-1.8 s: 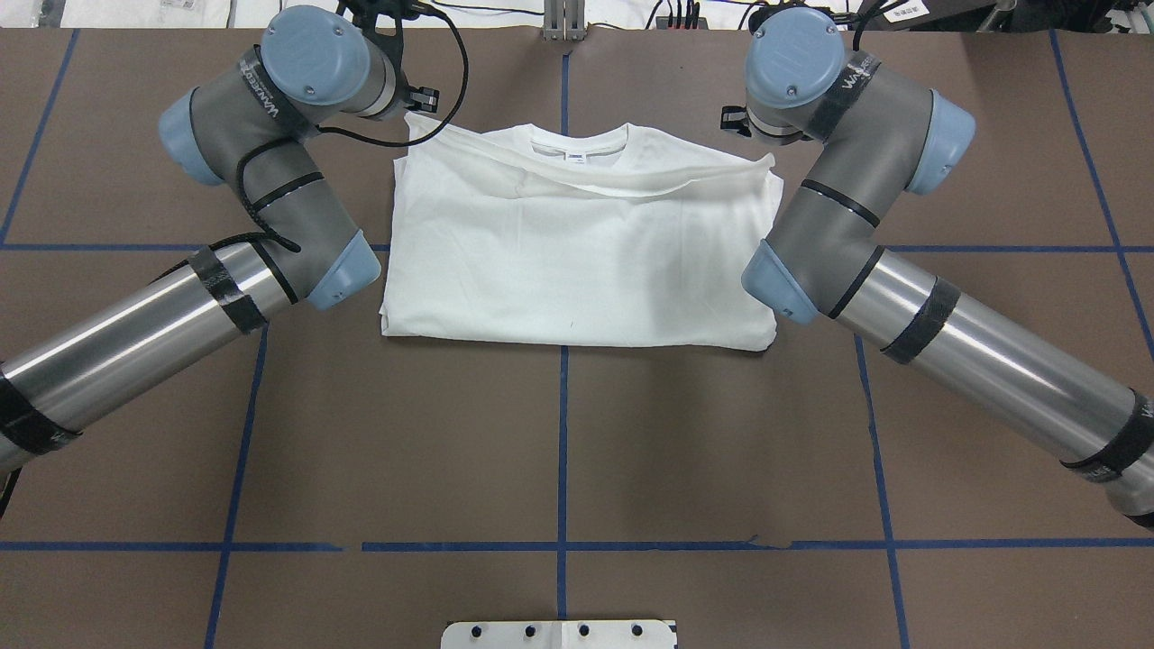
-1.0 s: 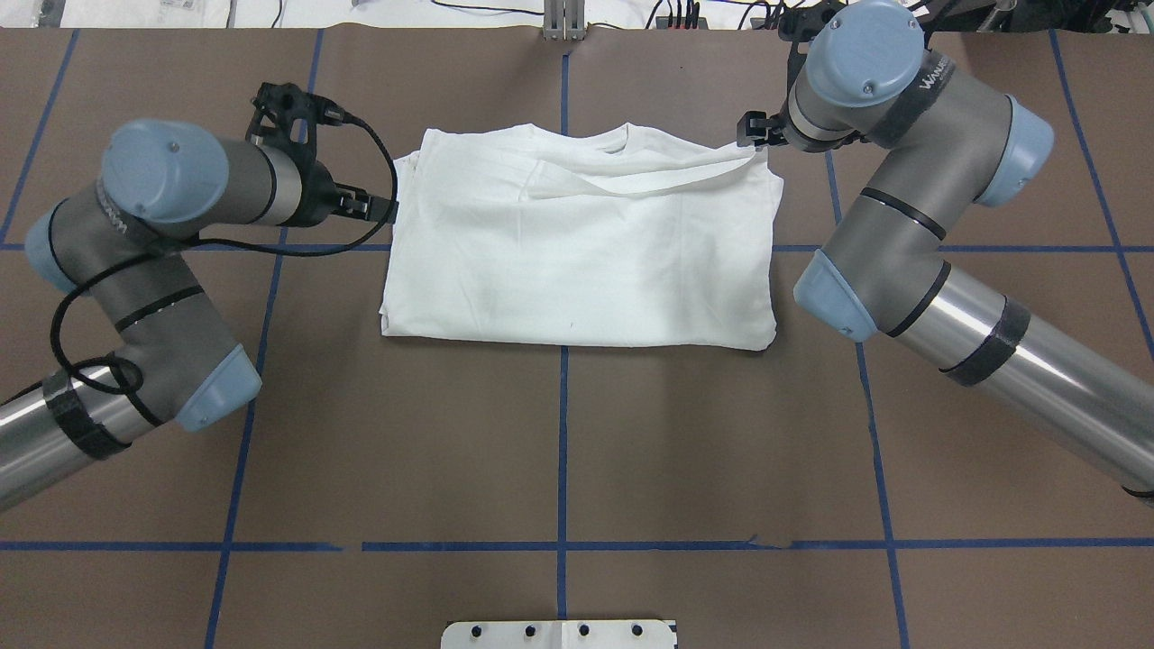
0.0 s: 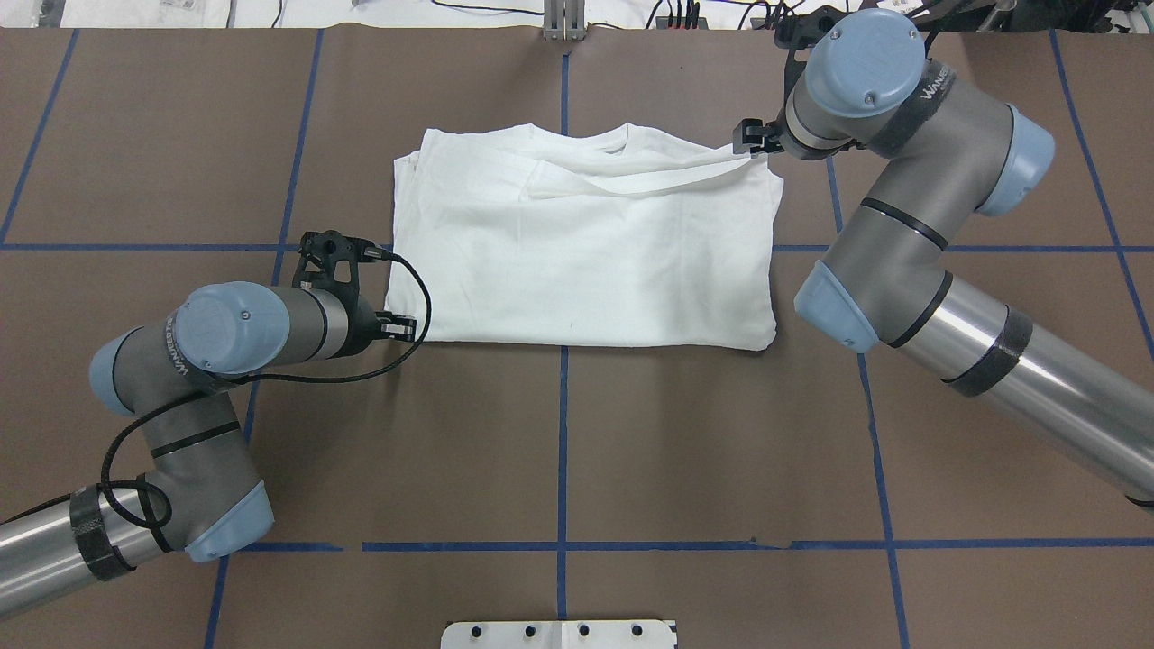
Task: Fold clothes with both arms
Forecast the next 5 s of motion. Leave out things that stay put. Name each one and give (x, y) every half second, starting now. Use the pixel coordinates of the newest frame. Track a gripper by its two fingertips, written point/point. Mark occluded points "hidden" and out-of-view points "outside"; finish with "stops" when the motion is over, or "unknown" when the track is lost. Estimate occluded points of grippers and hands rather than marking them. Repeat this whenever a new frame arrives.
white T-shirt: (581, 240) (581, 240) (516, 232) (475, 206) stops
robot's left gripper: (385, 319)/(414, 324) (396, 313)/(398, 313) (303, 216)/(306, 216) (298, 115)/(300, 116) (307, 76)/(333, 86) (274, 82)/(333, 104) (267, 88)/(326, 110) stops
robot's right gripper: (755, 151)/(825, 149) (750, 155)/(821, 152) (735, 167)/(804, 163) (720, 177)/(789, 175) (671, 200)/(740, 204) (610, 254)/(673, 275) (609, 277)/(659, 304) (609, 287)/(650, 311) (606, 298)/(645, 322) (611, 302)/(617, 306) (618, 292)/(619, 292)

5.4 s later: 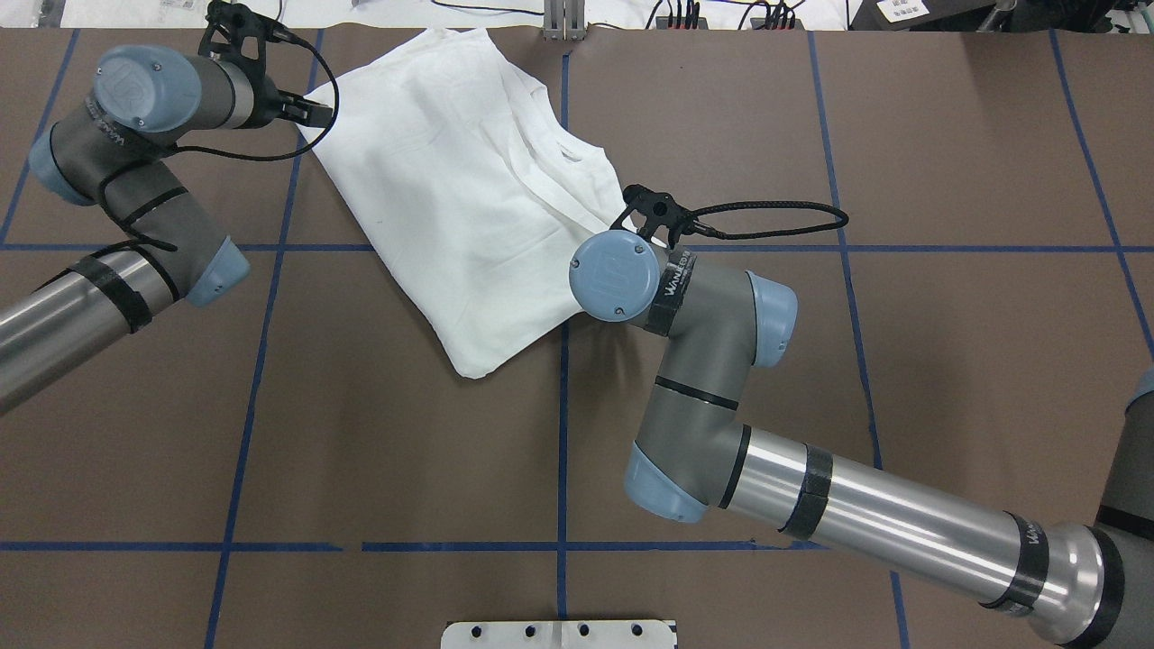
white T-shirt: (476, 197) (480, 202) (481, 215) (481, 215) (481, 215) (481, 215) (481, 215) (481, 215) (482, 215) (495, 225) (509, 272)
robot's left gripper: (266, 91)/(324, 113) (284, 103)/(341, 122) (304, 207)/(360, 216) (351, 349)/(409, 338) (420, 386)/(468, 367) (428, 388)/(474, 368) (443, 383)/(471, 371) (444, 385)/(470, 374) (462, 379)/(463, 378) (477, 371)/(478, 371) (488, 395)/(489, 395)
robot's right gripper: (629, 282)/(629, 282) (641, 299)/(642, 299) (622, 323)/(623, 323) (620, 324)/(621, 324) (621, 324)/(621, 324) (622, 324)/(623, 325) (623, 324)/(623, 325) (623, 325)/(624, 325) (625, 325)/(626, 326) (642, 331)/(643, 331) (670, 418)/(671, 419)

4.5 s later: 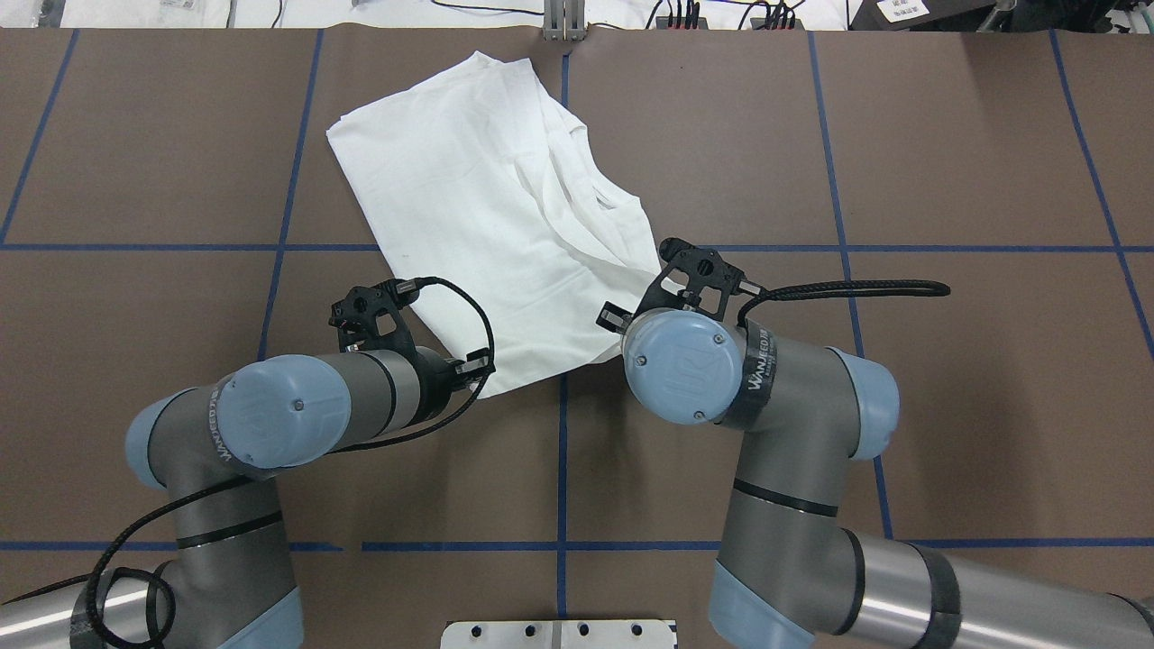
white T-shirt: (496, 225) (510, 276) (523, 326) (532, 361) (524, 344) (519, 323) stops
robot's left gripper: (479, 372)/(480, 372) (488, 399)/(489, 398) (461, 457)/(462, 456) (457, 383)/(458, 383) (436, 272)/(437, 272) (428, 201)/(431, 201) (376, 173)/(434, 178) (349, 175)/(415, 187) stops
robot's right gripper: (645, 334)/(646, 335) (672, 428)/(673, 428) (683, 480)/(684, 480) (634, 382)/(635, 383) (626, 315)/(627, 315) (608, 261)/(611, 263) (568, 223)/(621, 242) (557, 242)/(620, 263) (577, 271)/(607, 281) (595, 275)/(604, 277) (609, 253)/(609, 253)

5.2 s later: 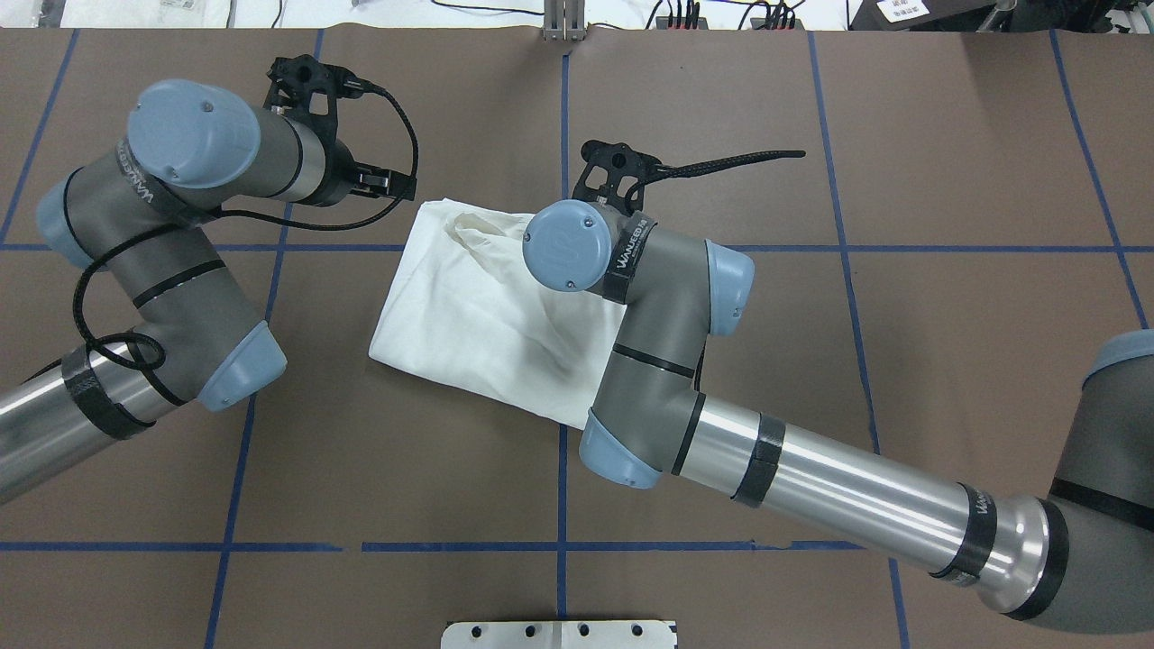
robot's left gripper: (341, 179)/(406, 191) (341, 179)/(406, 191) (339, 180)/(404, 192) (339, 180)/(404, 192) (339, 179)/(404, 191) (338, 180)/(404, 192) (326, 183)/(391, 197) (170, 160)/(233, 193) outside outside outside
robot's right gripper: (620, 231)/(620, 231) (586, 235)/(602, 240) (551, 343)/(616, 358) (555, 388)/(618, 401) (551, 385)/(609, 398) (554, 375)/(614, 388) (607, 291)/(683, 297) (797, 203)/(875, 193) (1080, 208)/outside outside outside

